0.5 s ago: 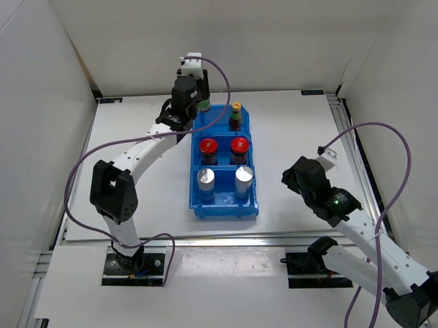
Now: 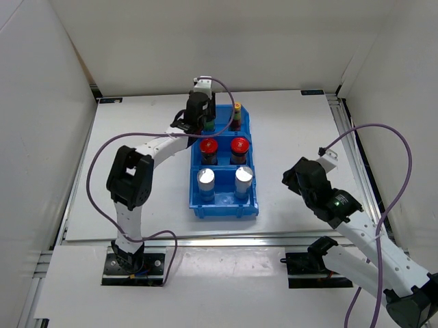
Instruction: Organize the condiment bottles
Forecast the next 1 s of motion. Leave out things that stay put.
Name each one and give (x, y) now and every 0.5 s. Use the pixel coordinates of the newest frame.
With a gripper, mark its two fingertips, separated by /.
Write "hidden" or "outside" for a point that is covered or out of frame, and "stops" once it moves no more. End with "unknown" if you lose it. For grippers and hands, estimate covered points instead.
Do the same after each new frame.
robot's left gripper: (201, 104)/(212, 105) (199, 104)/(220, 105) (169, 81)/(195, 81)
robot's right gripper: (285, 173)/(293, 177) (281, 171)/(296, 180) (285, 172)/(303, 185)

